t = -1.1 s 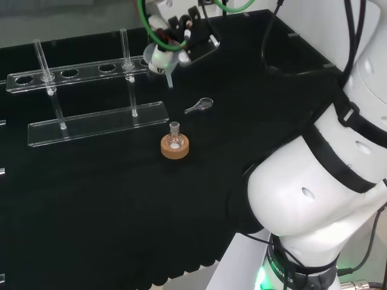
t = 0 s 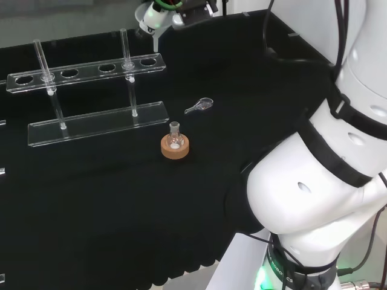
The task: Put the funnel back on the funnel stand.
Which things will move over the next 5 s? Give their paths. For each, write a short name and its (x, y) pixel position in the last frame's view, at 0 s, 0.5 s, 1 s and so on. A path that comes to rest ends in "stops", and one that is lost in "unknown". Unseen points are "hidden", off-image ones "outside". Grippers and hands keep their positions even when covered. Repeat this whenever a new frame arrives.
translucent plastic funnel: (154, 24) (148, 18) (147, 25) (149, 32) (150, 39) (150, 44) (150, 51) (149, 58) stops
robot's hand: (148, 21) (148, 17) (147, 25) (146, 33) (145, 37) (146, 44) (143, 47) (141, 44) (140, 37) (150, 24) (165, 25)

